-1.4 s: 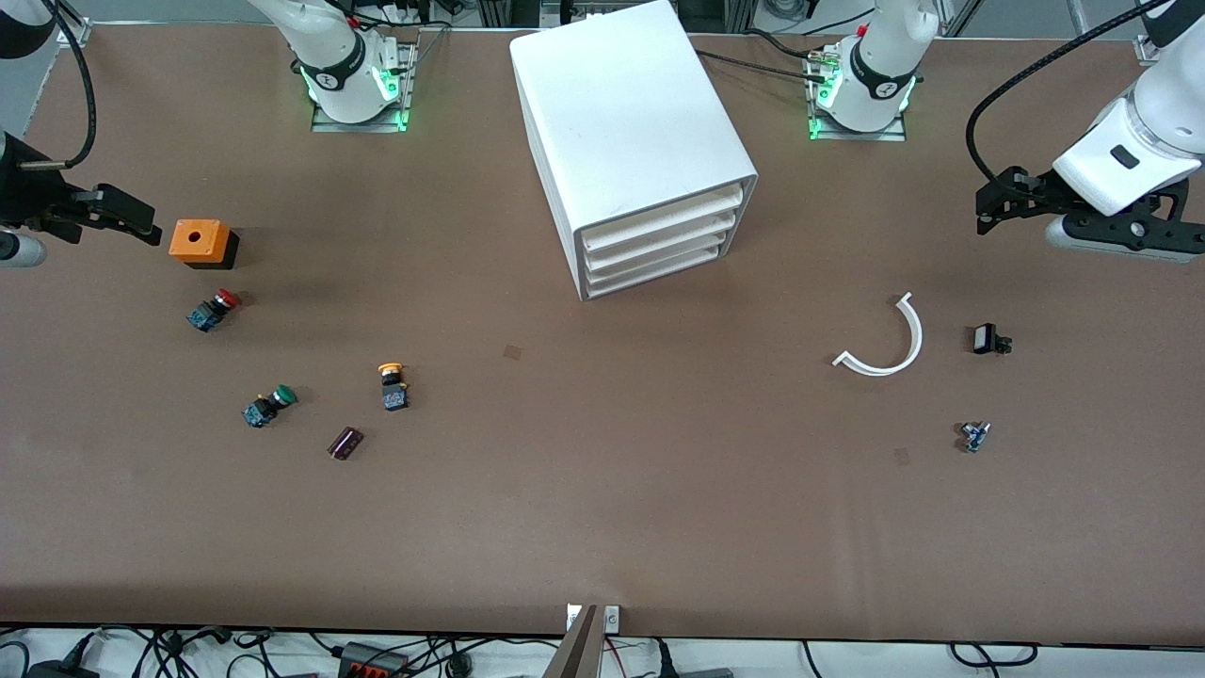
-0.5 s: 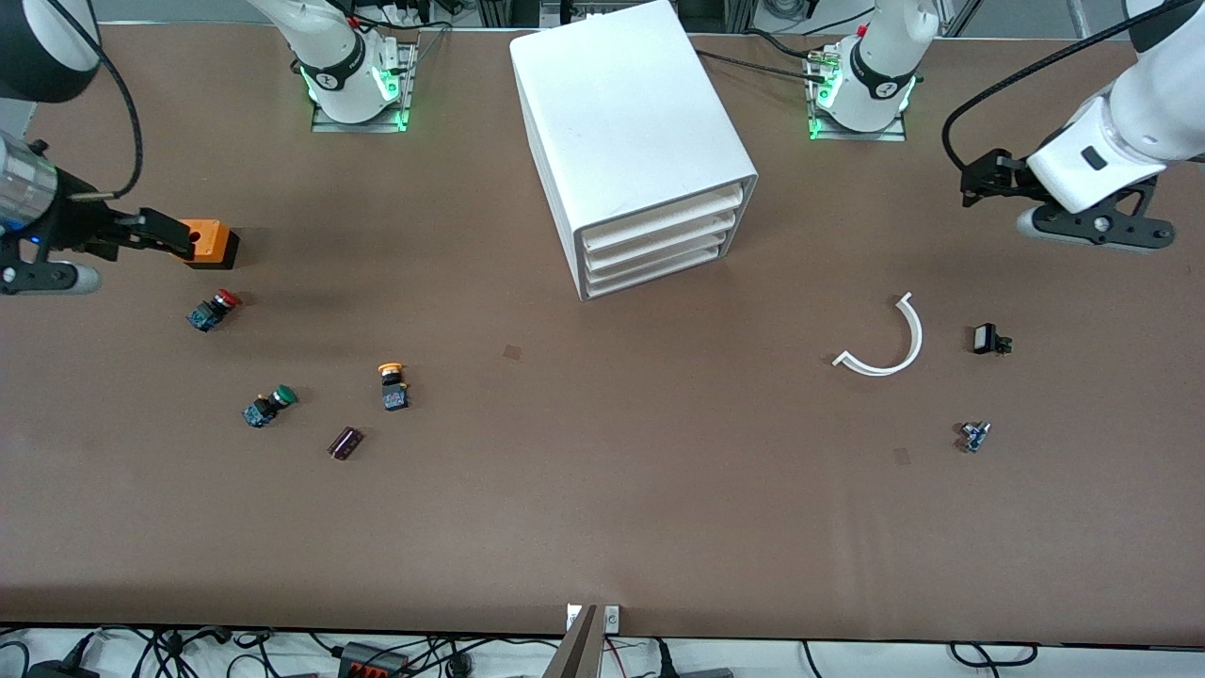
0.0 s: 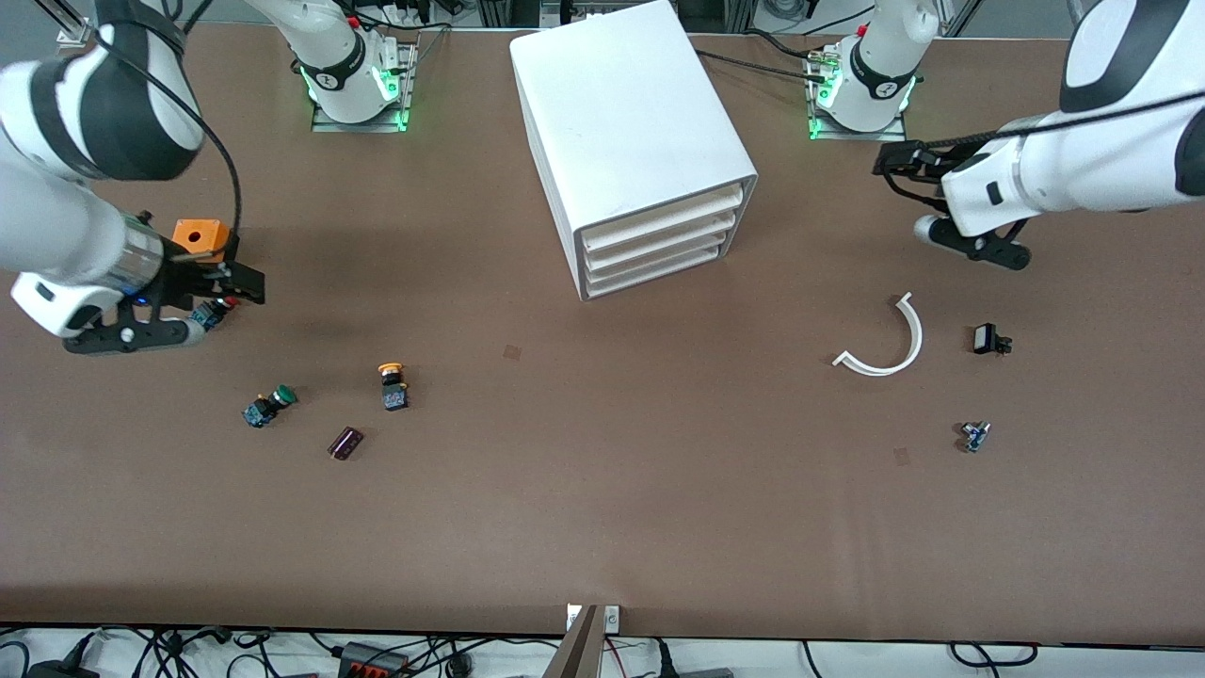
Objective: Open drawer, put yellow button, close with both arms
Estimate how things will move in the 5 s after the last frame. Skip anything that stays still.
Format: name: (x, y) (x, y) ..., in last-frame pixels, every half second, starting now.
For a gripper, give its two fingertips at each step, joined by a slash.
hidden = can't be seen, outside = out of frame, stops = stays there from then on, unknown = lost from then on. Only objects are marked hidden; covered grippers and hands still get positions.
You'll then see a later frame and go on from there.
yellow push button: (394, 386) (394, 386) (394, 386) (394, 386) (394, 386) (394, 386) (391, 396) (391, 396) (431, 369) (539, 312) (623, 283)
white plastic drawer: (650, 173) (650, 173) (650, 173) (650, 173) (650, 173) (656, 196) (670, 232) (678, 250) stops
robot's left gripper: (877, 167)/(933, 188) (796, 195)/(835, 222) (744, 211)/(759, 248) (718, 202)/(721, 231) (697, 200)/(698, 212) (702, 225)/(703, 230) (731, 283)/(731, 287) (746, 284)/(753, 307) (809, 283)/(852, 297) (857, 306)/(919, 317) (863, 324)/(922, 332)
robot's right gripper: (193, 305)/(259, 298) (273, 350)/(332, 340) (332, 368)/(384, 357) (354, 388)/(403, 376) (362, 394)/(410, 382) (377, 390)/(402, 384) (379, 397)/(401, 391) (378, 405)/(403, 398) (411, 374)/(438, 361) (514, 311)/(543, 298) (608, 277)/(636, 265)

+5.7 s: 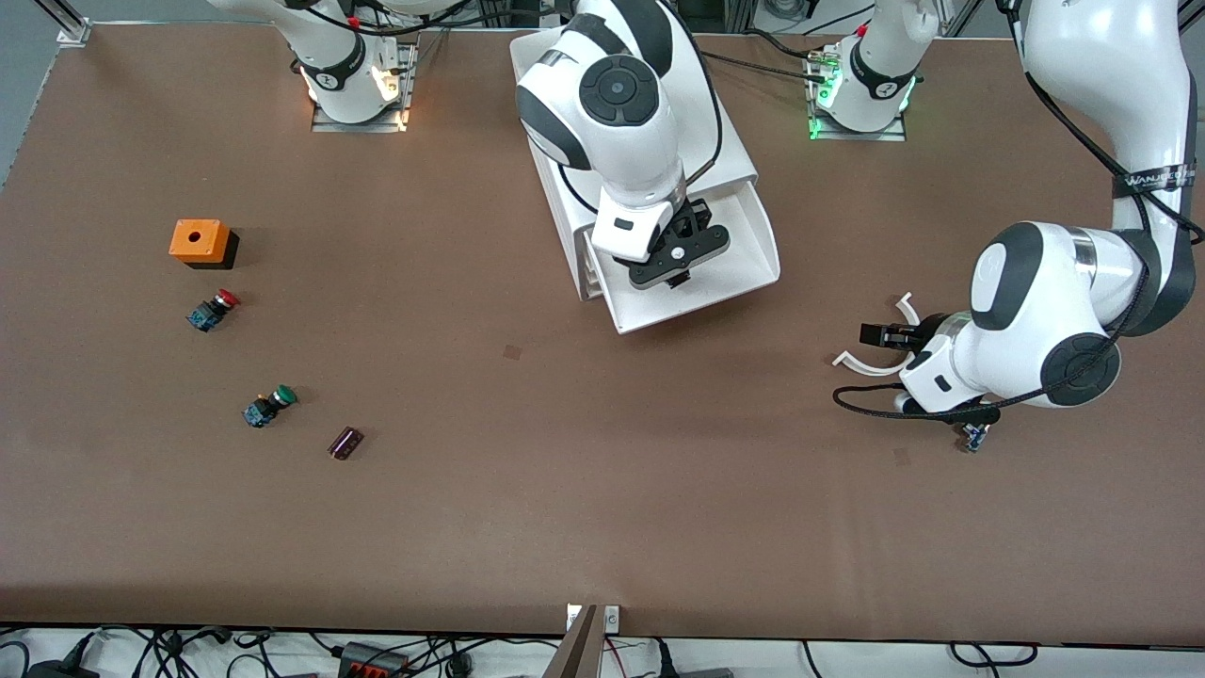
yellow push button: (676, 269) (675, 268) (673, 266) (670, 262) (670, 262) (670, 262) (655, 226) hidden hidden hidden hidden
white plastic drawer: (678, 250) (678, 250) (678, 250) (678, 250) (678, 250) (678, 250) (662, 214) (651, 180) stops
robot's left gripper: (868, 331)/(924, 336) (867, 331)/(923, 335) (865, 330)/(922, 335) (852, 338)/(910, 338) (774, 347)/(829, 341) (706, 328)/(757, 318) (670, 285)/(721, 273) (652, 239)/(704, 231) (662, 250)/(716, 240) (788, 291)/(852, 282) (914, 286)/(987, 293)
robot's right gripper: (655, 267)/(680, 255) (659, 264)/(683, 253) (649, 269)/(690, 250) (643, 275)/(706, 257) (494, 357)/(560, 356) (305, 396)/(370, 399) (184, 382)/(250, 393) (71, 352)/(144, 359) (18, 291)/(95, 296) (47, 265)/(122, 269) (69, 229)/(143, 232)

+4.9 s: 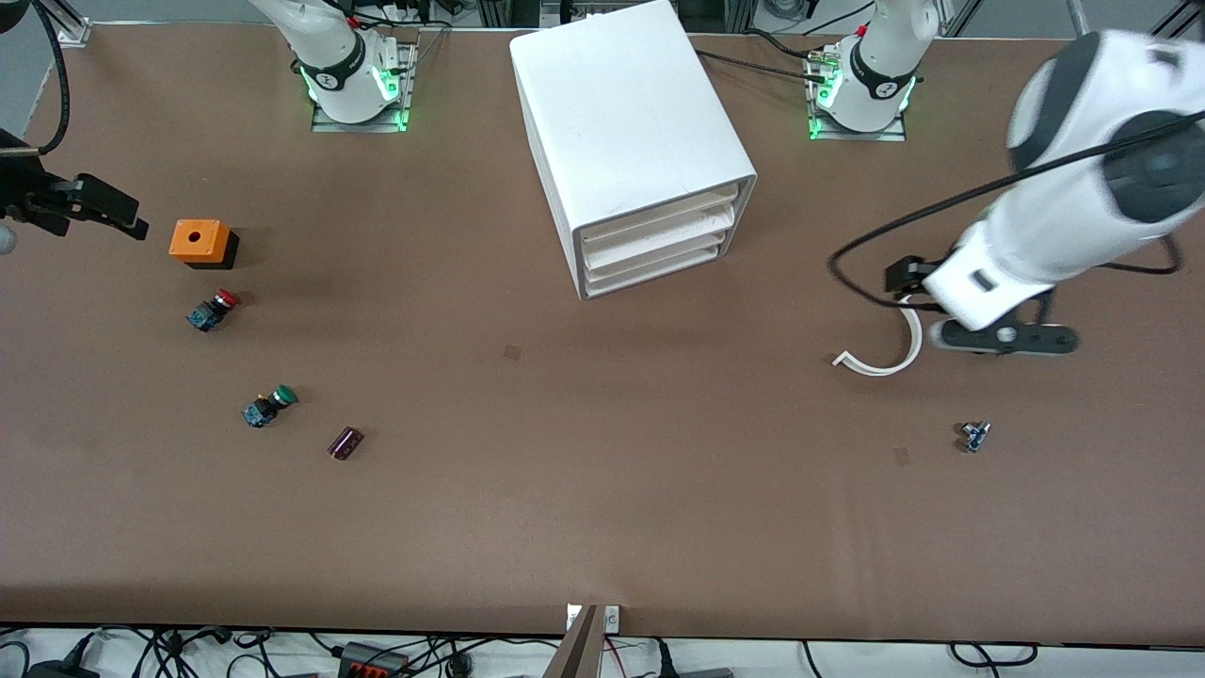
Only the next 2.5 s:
robot's left gripper: (902, 290)/(975, 295) (1000, 278)/(1078, 288) (982, 255)/(1059, 269) stops

